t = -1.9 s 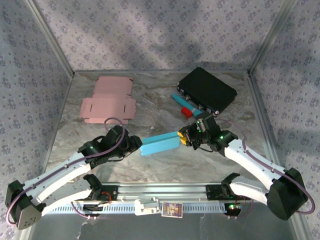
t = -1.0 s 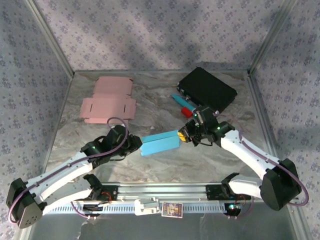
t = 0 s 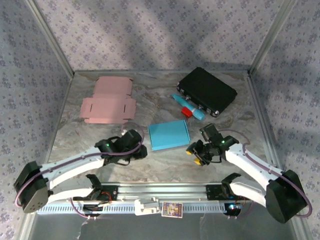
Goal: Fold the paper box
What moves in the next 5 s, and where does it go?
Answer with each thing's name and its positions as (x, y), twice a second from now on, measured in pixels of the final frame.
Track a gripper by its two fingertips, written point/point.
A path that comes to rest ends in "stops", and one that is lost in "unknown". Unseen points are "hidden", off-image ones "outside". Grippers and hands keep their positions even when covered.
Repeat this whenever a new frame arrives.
blue paper box: (169, 135) (164, 128) (159, 120) (156, 110) (153, 100) (153, 100) (154, 100) stops
pink paper box: (110, 101) (110, 101) (110, 101) (110, 101) (110, 101) (110, 101) (110, 104) (116, 119) (124, 129) (129, 131) (129, 132)
robot's left gripper: (139, 153)/(145, 152) (129, 136)/(134, 134) (116, 133)/(122, 131) (115, 133)/(120, 131) (102, 125)/(107, 121) (97, 111)/(100, 108) (99, 118)/(101, 116) (103, 136)/(104, 134) (120, 152)/(120, 151) (129, 151)/(129, 151) (129, 151)/(129, 151)
robot's right gripper: (188, 153)/(194, 160) (174, 139)/(178, 150) (163, 122)/(165, 129) (158, 105)/(158, 112) (159, 95)/(162, 107) (138, 113)/(146, 121) (138, 116)/(146, 123) (144, 119)/(151, 126) (162, 136)/(169, 145) (161, 134)/(165, 141) (160, 132)/(163, 137)

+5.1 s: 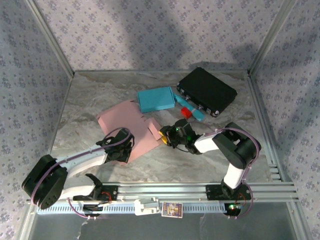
pink paper box: (129, 132) (126, 133) (126, 131) (125, 121) (125, 115) (126, 114) (128, 112) (132, 106) (140, 102) (162, 110) (172, 125)
robot's left gripper: (129, 151)/(129, 151) (129, 151)/(129, 151) (124, 140)/(129, 134) (130, 138)/(139, 142) (119, 129)/(130, 135) (123, 131)/(134, 138) (118, 129)/(129, 135) (124, 129)/(125, 129) (123, 121)/(123, 121) (137, 120)/(137, 120) (145, 122)/(145, 122)
robot's right gripper: (160, 132)/(162, 137) (160, 134)/(160, 135) (158, 132)/(158, 132) (154, 113)/(154, 113) (155, 108)/(155, 108) (156, 107)/(156, 107) (157, 108)/(157, 108) (154, 100)/(154, 104) (176, 67)/(181, 76) (191, 73)/(197, 82) (177, 90)/(184, 98)

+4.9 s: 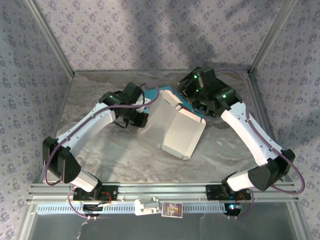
pink paper box: (171, 125) (174, 126) (172, 129) (170, 133) (170, 134) (171, 135) (169, 135) (165, 139) (163, 139) (165, 139) (165, 137)
robot's left gripper: (144, 124)/(144, 124) (148, 119)/(148, 119) (148, 119)/(149, 119) (146, 118)/(146, 119) (146, 119)/(147, 119) (148, 119)/(148, 119) (147, 118)/(147, 118) (130, 106)/(139, 107) (123, 126)/(127, 124) (127, 123)/(130, 122) (131, 130)/(135, 129)
robot's right gripper: (180, 89)/(187, 97) (165, 94)/(170, 100) (159, 95)/(164, 100) (160, 98)/(163, 101) (164, 103)/(167, 107) (164, 103)/(165, 105) (164, 103)/(164, 104) (168, 112)/(168, 113) (172, 108)/(172, 109) (170, 110)/(170, 111) (170, 107)/(170, 108)

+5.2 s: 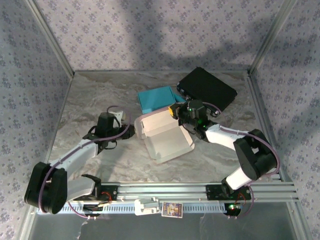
pink paper box: (165, 134) (165, 134) (165, 135) (165, 136) (164, 136) (162, 136) (161, 136) (160, 136) (158, 131) stops
robot's left gripper: (130, 130)/(134, 129) (134, 129)/(139, 130) (138, 131)/(143, 133) (139, 133)/(144, 135) (139, 133)/(143, 134) (138, 133)/(141, 133) (138, 131)/(140, 131) (137, 130)/(138, 130) (132, 129)/(132, 129) stops
robot's right gripper: (169, 107)/(169, 108) (169, 108)/(169, 108) (168, 109)/(168, 109) (167, 112)/(167, 112) (166, 113)/(166, 114) (165, 114)/(165, 115) (165, 114)/(165, 114) (164, 114)/(164, 114) (173, 103)/(176, 111) (162, 92)/(170, 98) (162, 102)/(170, 106)

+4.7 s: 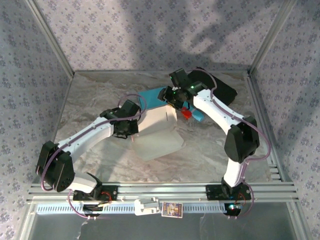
pink paper box: (157, 132) (157, 133) (156, 132) (156, 131) (157, 129) (158, 128) (158, 128) (155, 119) (158, 105) (159, 102) (160, 103)
robot's left gripper: (131, 131)/(131, 131) (131, 131)/(131, 131) (130, 130)/(131, 130) (131, 128)/(131, 128) (131, 128)/(131, 128) (131, 127)/(132, 127) (131, 127)/(132, 127) (130, 119)/(131, 118) (138, 101)/(138, 101) (142, 100)/(142, 100) (144, 102)/(144, 102)
robot's right gripper: (161, 99)/(169, 103) (160, 103)/(168, 107) (167, 107)/(174, 110) (169, 122)/(174, 123) (172, 121)/(179, 123) (172, 123)/(178, 125) (169, 122)/(173, 123) (169, 107)/(174, 109) (188, 86)/(192, 87) (181, 91)/(184, 92) (178, 92)/(182, 92)

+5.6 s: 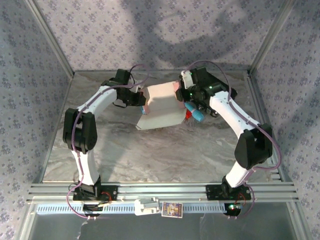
pink paper box: (162, 106) (165, 106) (167, 105) (168, 105) (169, 105) (170, 105) (172, 104) (174, 103) (170, 110) (166, 120) (163, 121)
robot's left gripper: (145, 104)/(146, 104) (146, 105)/(146, 105) (148, 105)/(148, 105) (149, 103)/(149, 103) (149, 104)/(150, 104) (150, 104)/(150, 104) (150, 104)/(151, 104) (151, 103)/(152, 103) (150, 103)/(151, 103) (147, 118)/(148, 118) (145, 120)/(148, 119)
robot's right gripper: (178, 95)/(183, 93) (179, 93)/(183, 92) (186, 93)/(186, 93) (188, 90)/(188, 90) (186, 91)/(186, 91) (188, 93)/(192, 93) (188, 93)/(192, 92) (190, 91)/(191, 91) (188, 92)/(189, 92) (184, 108)/(185, 108) (181, 112)/(182, 112)

